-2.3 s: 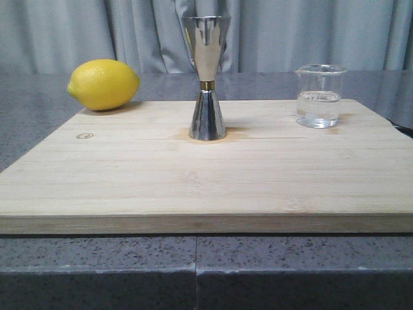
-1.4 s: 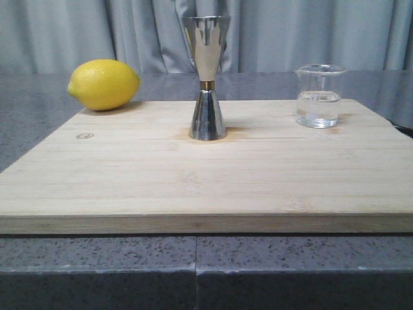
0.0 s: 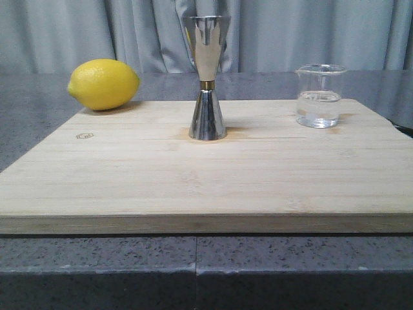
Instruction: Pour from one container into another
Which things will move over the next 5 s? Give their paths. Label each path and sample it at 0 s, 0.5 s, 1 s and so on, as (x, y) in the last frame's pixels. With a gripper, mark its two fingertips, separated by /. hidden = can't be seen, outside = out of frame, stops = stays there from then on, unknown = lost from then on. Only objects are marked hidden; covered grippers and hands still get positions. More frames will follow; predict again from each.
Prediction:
robot's left gripper: outside outside outside outside outside outside (44, 47)/(56, 40) (79, 42)/(83, 38) (142, 31)/(150, 32) (183, 75)/(193, 82) (220, 89)/(232, 99)

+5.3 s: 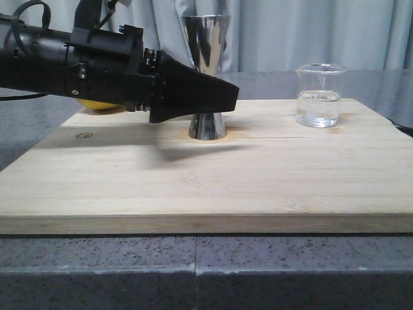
steel double-cone jigger: (207, 78) (207, 78) (207, 78) (207, 78) (207, 78) (208, 78) (208, 74) (210, 63) stops
robot's left gripper: (220, 89)/(232, 99) (222, 90)/(230, 97) (222, 90)/(230, 97) (222, 90)/(230, 97) (223, 91)/(229, 96) (224, 91)/(228, 93) (225, 85)/(228, 88) (228, 72)/(231, 75) stops
robot's right gripper: outside outside outside outside outside outside outside outside outside (379, 9)/outside (371, 10)/(412, 13)

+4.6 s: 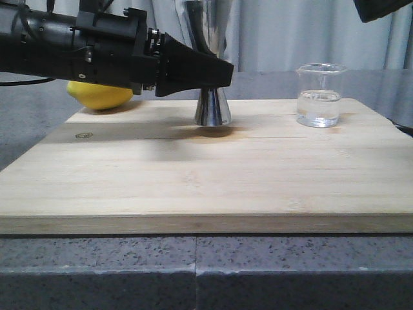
small clear glass beaker: (319, 96) (319, 96) (319, 96) (319, 96) (319, 96) (319, 96) (319, 96) (319, 96) (320, 96) (313, 75) (303, 49)
robot's right gripper: (372, 12)/(412, 16) (371, 10)/(412, 13) (367, 18)/(412, 18) (345, 18)/(394, 17) (334, 43)/(382, 35) (306, 76)/(352, 68) (293, 96)/(336, 88) (283, 107)/(321, 99) (284, 102)/(319, 95) (286, 102)/(312, 96) (277, 56)/(302, 48)

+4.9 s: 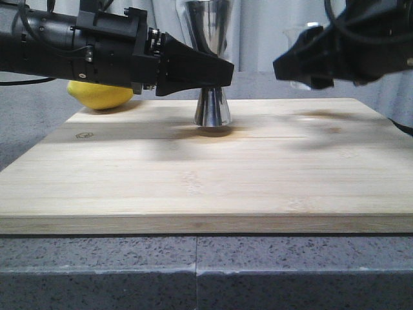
small clear glass beaker: (308, 57) (285, 19) (265, 0) hidden hidden hidden hidden hidden hidden hidden hidden
robot's right gripper: (280, 67)/(305, 59) (263, 27)/(287, 17) outside (233, 1)/outside (234, 4)/outside (232, 3)/outside (232, 2)/outside (234, 6)/outside (236, 8)/outside (237, 8)/outside (237, 4)/outside

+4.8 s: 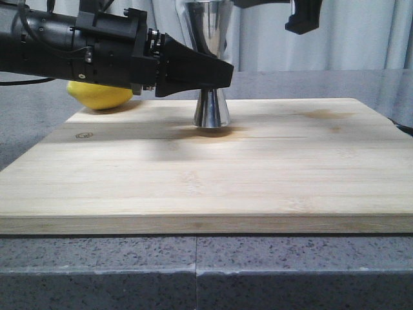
small clear glass beaker: hidden hidden hidden hidden hidden hidden hidden hidden (344, 17) (349, 48) (345, 84)
robot's right gripper: (238, 0)/outside (237, 12)/outside (238, 13)/outside (232, 2)/outside (233, 2)/outside (234, 2)/outside (231, 1)/outside outside (313, 13)/(336, 7) (320, 60)/(343, 53) (312, 92)/(335, 86)

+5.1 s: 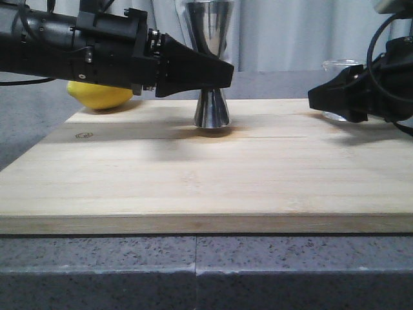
steel double-cone jigger: (210, 65) (210, 65) (210, 65) (210, 65) (211, 68) (211, 75) stops
robot's left gripper: (228, 73)/(231, 76) (228, 73)/(231, 76) (228, 73)/(231, 76) (228, 73)/(231, 76) (228, 73)/(231, 76) (228, 84)/(231, 87) (226, 81)/(234, 88) (212, 70)/(222, 78) (151, 47)/(161, 57) outside outside
robot's right gripper: (312, 98)/(334, 93) (307, 99)/(336, 92) (324, 22)/(358, 18) outside outside outside outside outside outside outside outside

